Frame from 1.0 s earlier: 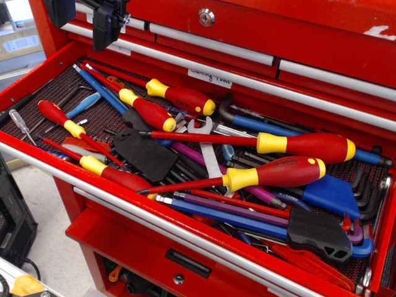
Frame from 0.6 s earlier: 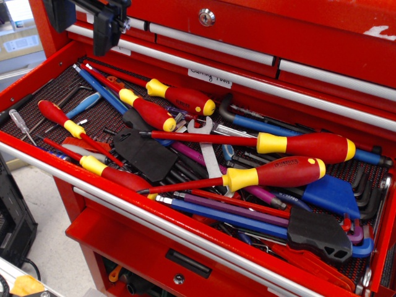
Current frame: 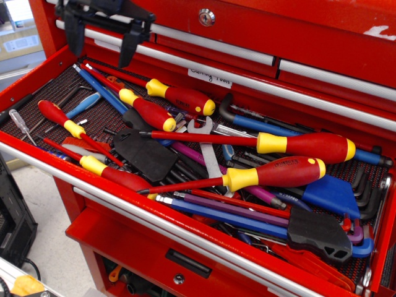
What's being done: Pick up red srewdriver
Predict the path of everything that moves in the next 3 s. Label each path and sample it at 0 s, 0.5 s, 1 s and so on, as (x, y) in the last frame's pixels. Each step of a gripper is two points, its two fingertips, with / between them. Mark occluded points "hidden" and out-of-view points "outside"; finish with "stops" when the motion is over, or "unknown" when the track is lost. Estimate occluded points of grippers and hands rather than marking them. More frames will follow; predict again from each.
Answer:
small red and yellow screwdriver: (70, 126) (70, 126) (70, 126) (70, 125) (72, 124) (56, 103) (42, 66)
black robot gripper: (77, 56)/(123, 67) (62, 82)/(106, 84) (48, 114)/(91, 108) (50, 136)/(90, 129) (61, 139)/(92, 132) (46, 112)/(68, 110) (32, 72)/(53, 71)

